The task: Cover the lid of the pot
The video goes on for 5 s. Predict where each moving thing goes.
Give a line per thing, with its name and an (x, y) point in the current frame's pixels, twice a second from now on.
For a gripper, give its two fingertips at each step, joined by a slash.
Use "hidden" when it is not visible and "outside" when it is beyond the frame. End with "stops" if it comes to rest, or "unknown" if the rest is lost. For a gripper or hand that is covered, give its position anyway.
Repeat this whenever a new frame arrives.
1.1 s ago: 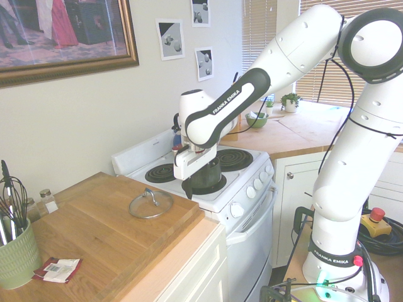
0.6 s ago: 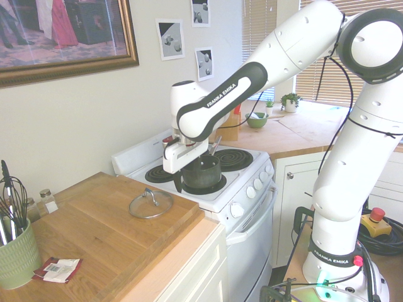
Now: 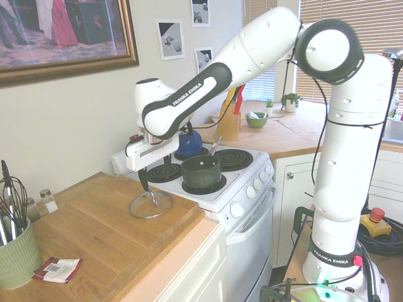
glass pot lid: (151, 204) (151, 204) (151, 204) (151, 204) (151, 204) (151, 204) (149, 198) (155, 175) (176, 156) (195, 154) (200, 157)
robot gripper: (147, 191)/(168, 178) (139, 196)/(160, 183) (141, 202)/(160, 188) (142, 204)/(159, 191) (144, 202)/(155, 194) (146, 200)/(152, 195) (145, 192)/(150, 190) (151, 169)/(156, 167) (171, 149)/(176, 148) (191, 147)/(196, 147) (196, 151)/(201, 150)

